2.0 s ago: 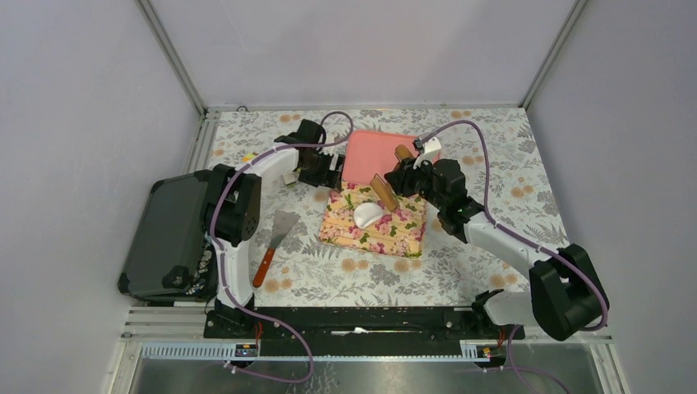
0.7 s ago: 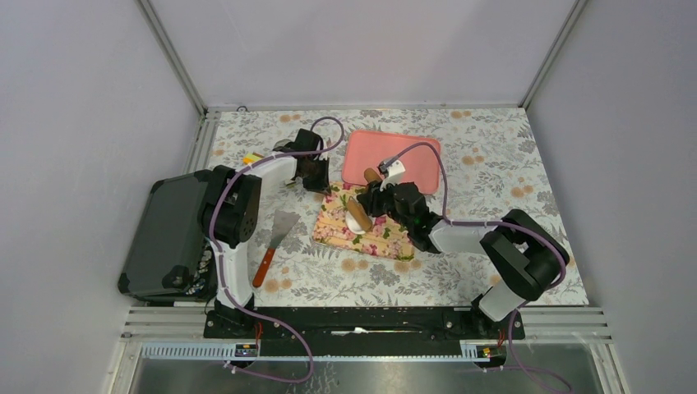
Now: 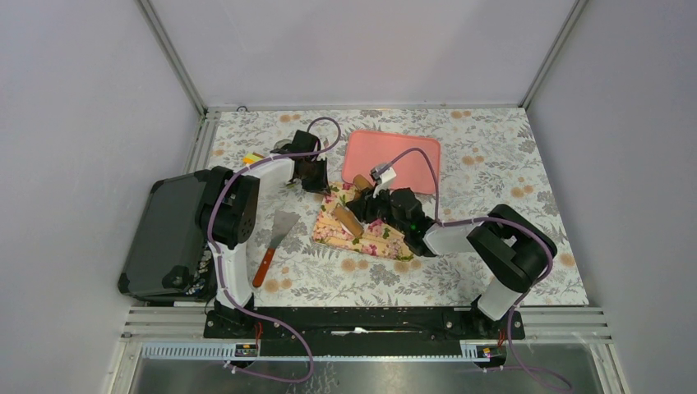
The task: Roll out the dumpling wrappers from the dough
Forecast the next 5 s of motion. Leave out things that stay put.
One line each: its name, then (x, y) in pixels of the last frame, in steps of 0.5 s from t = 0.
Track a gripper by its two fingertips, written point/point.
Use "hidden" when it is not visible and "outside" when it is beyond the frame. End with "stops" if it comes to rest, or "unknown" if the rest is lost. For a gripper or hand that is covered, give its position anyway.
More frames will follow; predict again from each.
wooden double-ended roller: (355, 207) (350, 215) (372, 213) (396, 214) (390, 204) (384, 193) (383, 195) (381, 198) (377, 205) (376, 208) (382, 198)
white dough: (358, 219) (358, 216) (365, 211) (379, 210) stops
robot's left gripper: (328, 193)/(328, 193) (328, 194)/(328, 194) (322, 201)/(335, 199) (317, 205)/(337, 205) (318, 199)/(339, 200) (321, 198)/(340, 199) (330, 198)/(334, 198) stops
robot's right gripper: (348, 205)/(354, 202) (342, 215)/(348, 211) (364, 214)/(369, 209) (387, 214)/(392, 208) (383, 213)/(388, 207) (377, 190)/(383, 187) (376, 193)/(382, 190) (375, 198)/(380, 195) (370, 204)/(375, 200) (366, 215)/(370, 211) (375, 178)/(381, 174)

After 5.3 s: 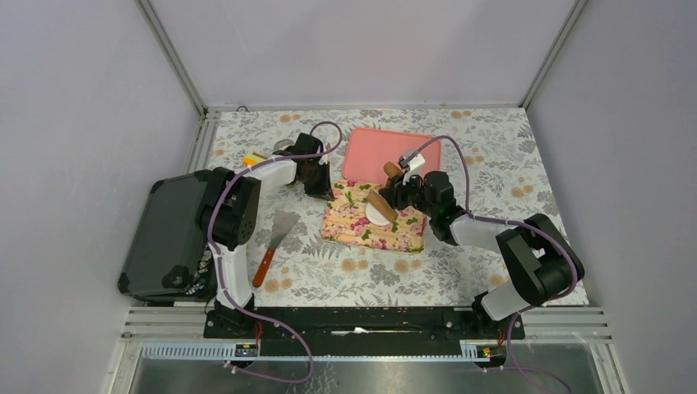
wooden double-ended roller: (387, 192) (381, 198) (370, 211) (374, 212) (392, 182) (379, 196) (377, 200) (373, 202) (370, 204) (363, 212) (357, 211)
robot's right gripper: (380, 190)/(386, 187) (375, 199)/(381, 195) (366, 212)/(371, 208) (365, 214)/(369, 209) (385, 176)/(392, 174) (374, 195)/(381, 192) (370, 200)/(377, 196) (366, 202)/(372, 198) (363, 204)/(369, 200) (358, 210)/(364, 205) (349, 215)/(354, 210)

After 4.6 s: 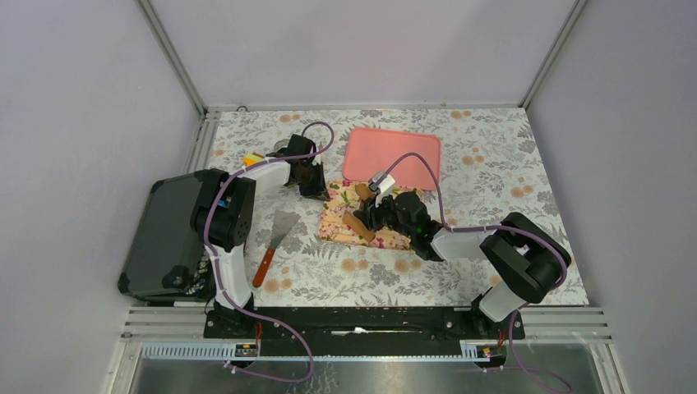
wooden double-ended roller: (362, 213) (356, 211) (373, 206) (373, 209) (373, 210) (386, 193) (403, 177) (410, 175) (416, 175) (420, 178) (428, 168)
floral tray: (370, 216) (371, 216) (368, 216) (368, 216) (368, 216) (369, 216) (370, 217) (375, 223) (379, 231) (382, 241) (382, 243)
white dough: (372, 211) (372, 211) (370, 211) (369, 211) (369, 211) (370, 212) (371, 213) (376, 218) (379, 225) (380, 236) (380, 238)
robot's left gripper: (327, 199)/(328, 198) (327, 199)/(327, 199) (326, 198)/(326, 198) (326, 198)/(326, 198) (326, 198)/(326, 198) (318, 201)/(342, 199) (326, 162)/(346, 176) (333, 187)/(343, 200) (333, 211)/(333, 211) (324, 217)/(336, 219) (327, 190)/(348, 205)
robot's right gripper: (356, 213)/(361, 208) (349, 211)/(354, 206) (367, 204)/(371, 199) (367, 209)/(371, 204) (362, 216)/(366, 211) (368, 202)/(371, 196) (399, 170)/(403, 165) (406, 169)/(410, 164) (409, 175)/(413, 172) (411, 177)/(417, 175) (421, 162)/(427, 160)

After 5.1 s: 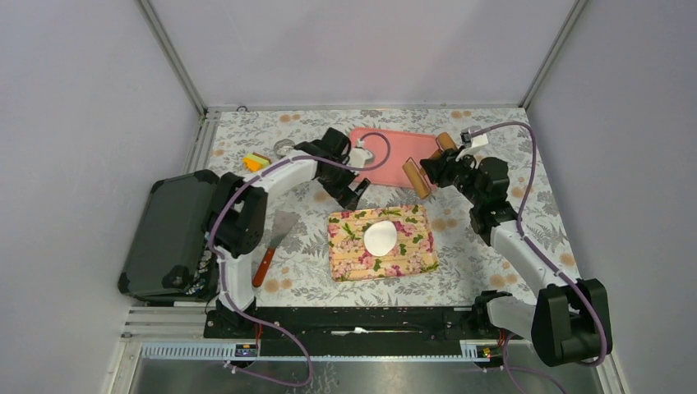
wooden double-ended roller: (430, 164) (433, 158) (434, 156) (424, 171) (414, 186) (405, 195) (398, 195) (390, 201) (388, 205) (384, 209) (380, 187)
floral tray: (382, 243) (386, 241) (391, 239) (389, 230) (388, 220) (387, 214) (387, 214) (387, 214) (387, 214) (386, 216) (380, 221)
white dough: (380, 238) (383, 236) (389, 232) (389, 223) (389, 214) (389, 208) (389, 208) (388, 208) (388, 208) (385, 209) (379, 214)
pink tray: (392, 158) (392, 158) (392, 157) (392, 151) (392, 144) stops
robot's left gripper: (338, 192)/(355, 209) (356, 210)/(362, 219) (352, 226)/(352, 226) (356, 221)/(356, 221) (357, 214)/(357, 214) (351, 214)/(351, 214) (351, 214)/(352, 214) (351, 214)/(352, 214) (351, 213)/(352, 214) (351, 213)/(352, 213) (344, 217)/(344, 217)
robot's right gripper: (422, 160)/(429, 158) (428, 150)/(435, 148) (428, 150)/(435, 148) (428, 149)/(435, 148) (422, 162)/(429, 161) (398, 189)/(404, 186) (389, 195)/(395, 191) (383, 199)/(388, 195) (382, 202)/(388, 199) (377, 212)/(382, 209) (372, 187)/(376, 181)

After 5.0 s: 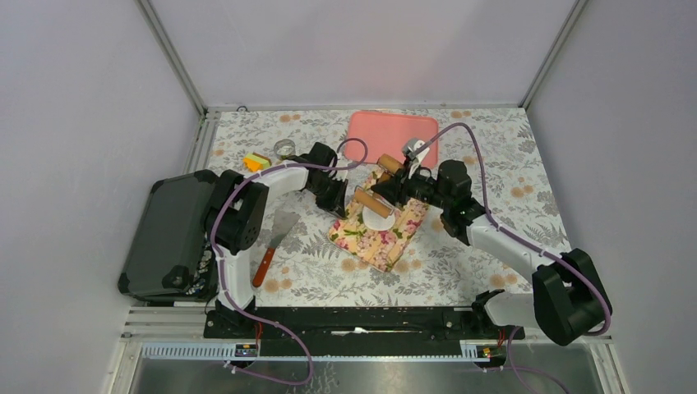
wooden double-ended roller: (380, 187) (383, 197) (378, 210) (377, 222) (379, 231) (370, 202) (371, 200) (372, 205) (371, 210) (370, 214) (368, 218)
robot's right gripper: (372, 186)/(376, 181) (377, 199)/(381, 191) (374, 212)/(376, 204) (373, 224)/(374, 216) (372, 235)/(373, 226) (364, 206)/(365, 198) (365, 201)/(367, 194) (365, 206)/(367, 199) (365, 214)/(367, 207) (362, 217)/(364, 210) (361, 221)/(363, 214)

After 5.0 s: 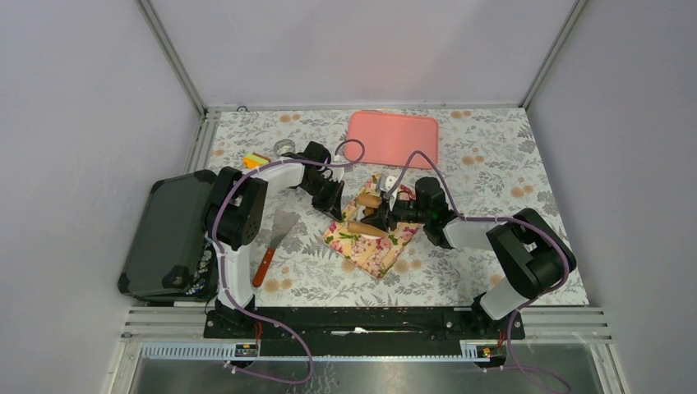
wooden double-ended roller: (368, 219) (368, 234) (368, 234) (369, 227) (369, 221) (369, 230) (378, 205) (380, 199) (377, 202) (374, 206) (372, 211)
robot's right gripper: (361, 222)/(363, 215) (360, 241)/(361, 233) (364, 209)/(366, 203) (363, 210)/(365, 203) (363, 223)/(364, 216) (363, 229)/(364, 222) (366, 213)/(369, 207) (374, 197)/(379, 193) (369, 202)/(374, 198) (367, 207)/(371, 202) (364, 214)/(368, 208)

